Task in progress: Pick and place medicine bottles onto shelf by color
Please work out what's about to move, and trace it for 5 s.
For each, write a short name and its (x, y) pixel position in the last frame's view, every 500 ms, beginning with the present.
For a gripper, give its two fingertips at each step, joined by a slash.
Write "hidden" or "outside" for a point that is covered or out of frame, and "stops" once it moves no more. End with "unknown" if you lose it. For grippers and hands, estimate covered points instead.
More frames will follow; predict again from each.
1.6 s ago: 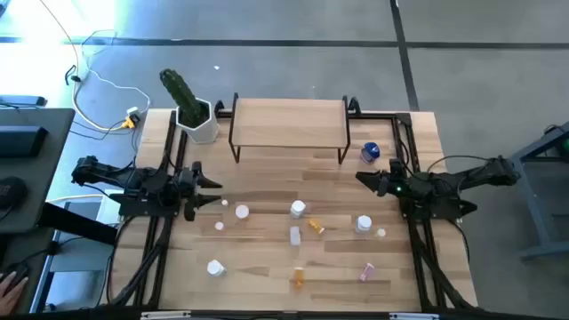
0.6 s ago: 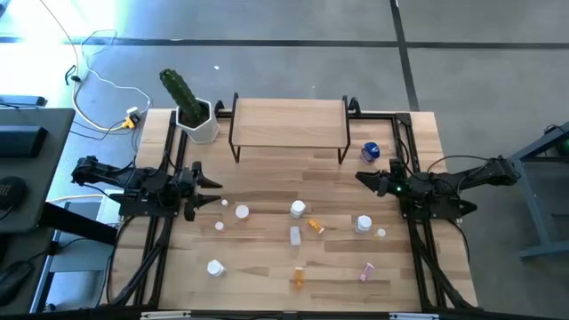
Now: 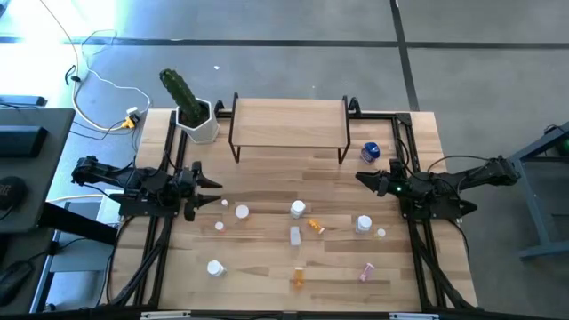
robot's right gripper: (355, 175)/(356, 172) (355, 175)/(356, 172) (355, 175)/(356, 172) (355, 174)/(356, 172) (354, 177)/(356, 172) (362, 164)/(368, 156) (395, 122)/(408, 118) (409, 101)/(426, 100) (397, 131)/(415, 127) (389, 138)/(406, 135) (382, 132)/(398, 131)

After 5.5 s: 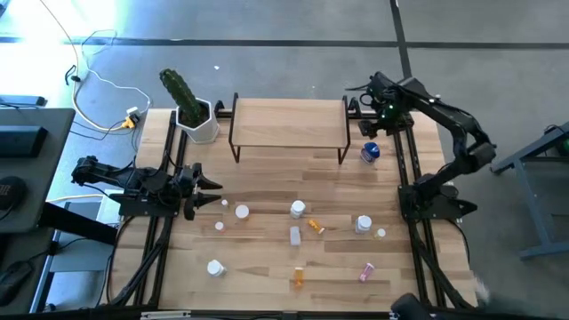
blue-lidded jar: (370, 153) (370, 153) (369, 150) (368, 148) (367, 147) (368, 146) (371, 141) (376, 130) hidden hidden hidden
robot's right gripper: (371, 139)/(386, 136) (371, 148)/(386, 144) (368, 153)/(382, 148) (368, 151)/(381, 145) (363, 145)/(377, 140) (365, 148)/(376, 143) (371, 146)/(379, 143) (374, 131)/(384, 129) (370, 103)/(380, 102) (367, 81)/(378, 80) (348, 96)/(358, 93)

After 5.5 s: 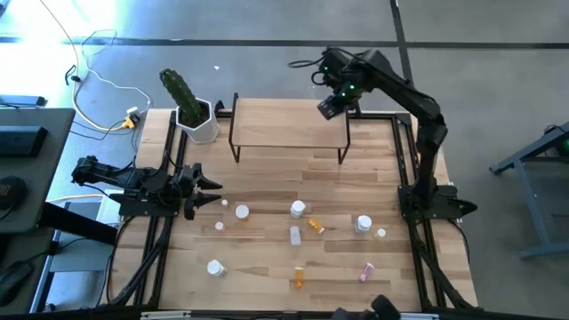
robot's left gripper: (223, 188)/(222, 197) (223, 188)/(222, 197) (223, 188)/(222, 197) (223, 187)/(222, 195) (223, 185)/(222, 194) (222, 182)/(220, 190) (219, 177)/(218, 188) (222, 190)/(222, 201) (225, 195)/(224, 207) stops
robot's right gripper: (333, 111)/(341, 105) (334, 117)/(340, 110) (334, 119)/(342, 111) (334, 118)/(343, 109) (331, 114)/(340, 105) (329, 99)/(339, 91) (330, 98)/(340, 89) (339, 93)/(349, 84) stops

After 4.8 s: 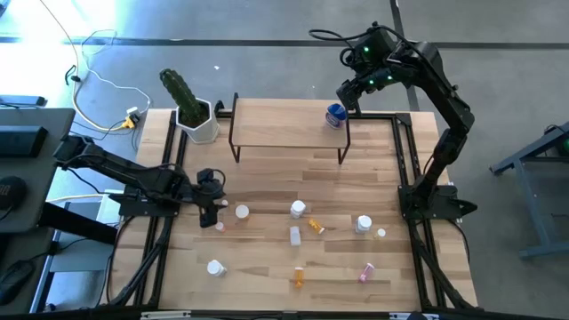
small white-capped vial: (225, 204) (225, 204) (225, 204) (226, 202) (230, 185) (229, 140) (229, 100) hidden hidden hidden hidden
robot's left gripper: (225, 195)/(226, 206) (225, 197)/(226, 207) (226, 200)/(226, 204) (227, 202)/(228, 206) (232, 184)/(233, 189) (232, 139)/(234, 143) (229, 93)/(232, 97) (246, 98)/(248, 102) (253, 101)/(255, 104) stops

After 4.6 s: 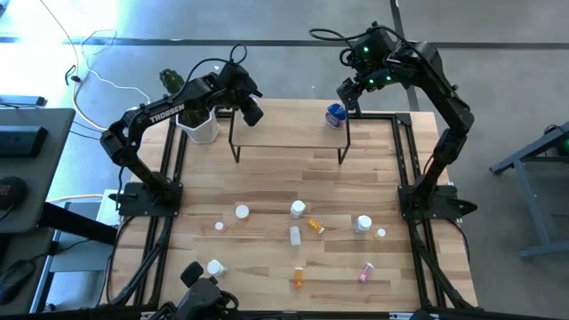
robot's left gripper: (252, 102)/(255, 105) (252, 98)/(257, 105) (248, 92)/(255, 100) (241, 91)/(247, 98) (242, 125)/(247, 133) (242, 145)/(246, 154) (234, 158)/(236, 168) (231, 173)/(231, 184) (231, 178)/(230, 189) stops
robot's right gripper: (343, 89)/(354, 81) (344, 89)/(355, 80) (344, 89)/(355, 80) (343, 90)/(354, 81) (333, 109)/(342, 98) (315, 149)/(321, 137) (305, 169)/(312, 157) (300, 197)/(305, 182) (299, 210)/(297, 193) (301, 214)/(297, 199) (300, 213)/(297, 198)

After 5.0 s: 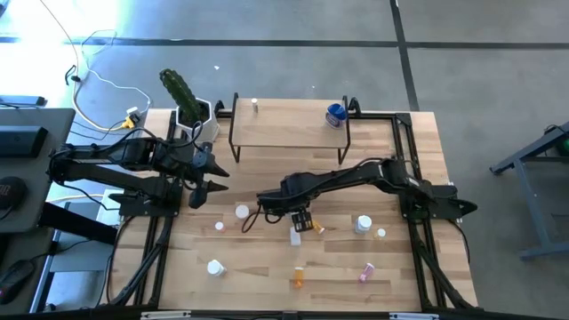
white medicine bottle: hidden hidden hidden hidden hidden (294, 135) (303, 90) (302, 91) (305, 104) (310, 107) (311, 108)
robot's left gripper: (229, 177)/(228, 188) (229, 177)/(228, 188) (229, 176)/(228, 187) (229, 175)/(228, 186) (229, 165)/(230, 177) (231, 150)/(234, 161) (241, 123)/(247, 133) (235, 107)/(243, 116) stops
robot's right gripper: (300, 213)/(297, 198) (299, 211)/(298, 201) (299, 210)/(298, 201) (289, 197)/(291, 188) (293, 173)/(295, 164) (303, 130)/(307, 121) (310, 87)/(316, 79) (307, 92)/(313, 85) (309, 104)/(314, 98) (318, 107)/(323, 100) (318, 108)/(324, 100)

